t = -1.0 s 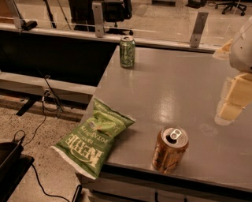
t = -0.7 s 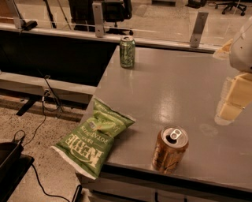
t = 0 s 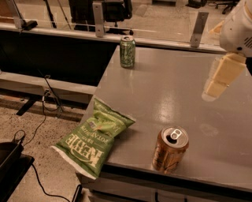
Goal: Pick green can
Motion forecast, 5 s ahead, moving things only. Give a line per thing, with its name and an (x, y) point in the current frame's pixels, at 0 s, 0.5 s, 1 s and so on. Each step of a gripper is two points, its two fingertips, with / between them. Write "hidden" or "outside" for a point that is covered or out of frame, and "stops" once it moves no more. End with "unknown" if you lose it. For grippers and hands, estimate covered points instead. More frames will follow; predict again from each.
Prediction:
robot gripper: (207, 98)/(208, 34) (185, 70)/(195, 20) (164, 59)/(184, 20) (150, 59)/(174, 27) (142, 65)/(166, 36) (139, 62)/(164, 35) (133, 58)/(159, 34) (127, 59)/(153, 33) (124, 59)/(148, 33) (121, 59)/(144, 34) (119, 57)/(135, 37)

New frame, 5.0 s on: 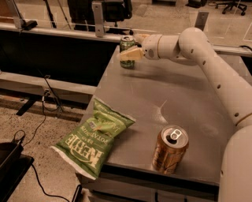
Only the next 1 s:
green soda can: (127, 52) (126, 51) (126, 47)
robot gripper: (119, 57)/(135, 37) (118, 51)/(129, 38) (119, 47)/(129, 34)

